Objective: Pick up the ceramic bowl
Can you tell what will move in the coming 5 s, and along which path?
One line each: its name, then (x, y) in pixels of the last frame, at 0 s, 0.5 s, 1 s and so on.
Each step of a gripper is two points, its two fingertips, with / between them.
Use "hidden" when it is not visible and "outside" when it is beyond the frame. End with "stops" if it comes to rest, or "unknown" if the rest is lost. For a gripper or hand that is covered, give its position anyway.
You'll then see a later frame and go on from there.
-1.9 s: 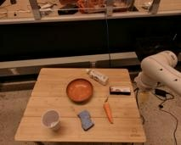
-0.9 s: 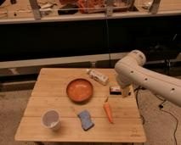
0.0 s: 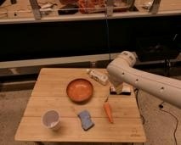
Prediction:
robot's right gripper: (117, 93)/(106, 77) (113, 92)/(100, 77) (109, 92)/(95, 78) (106, 92)/(92, 80) (104, 92)/(90, 81) (103, 92)/(88, 82) (103, 92)/(87, 83) (102, 92)/(86, 84) (101, 92)/(85, 85) (100, 92)/(84, 86) (99, 92)/(83, 86)

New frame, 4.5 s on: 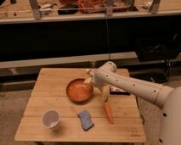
robot's right gripper: (100, 92)/(84, 86) (99, 92)/(83, 86) (98, 91)/(83, 87) (98, 91)/(82, 88) (98, 91)/(82, 88) (98, 91)/(82, 88) (97, 91)/(81, 88) (96, 90)/(81, 88) stops

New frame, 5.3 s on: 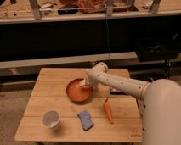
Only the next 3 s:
orange-brown ceramic bowl: (80, 91) (80, 91) (79, 91) (77, 90) (75, 87) (75, 85) (75, 85)
robot's right gripper: (95, 90)/(80, 88) (95, 89)/(79, 88) (93, 89)/(80, 88) (88, 89)/(84, 88) (87, 87)/(86, 87) (87, 84)/(85, 84) (87, 83)/(85, 83)

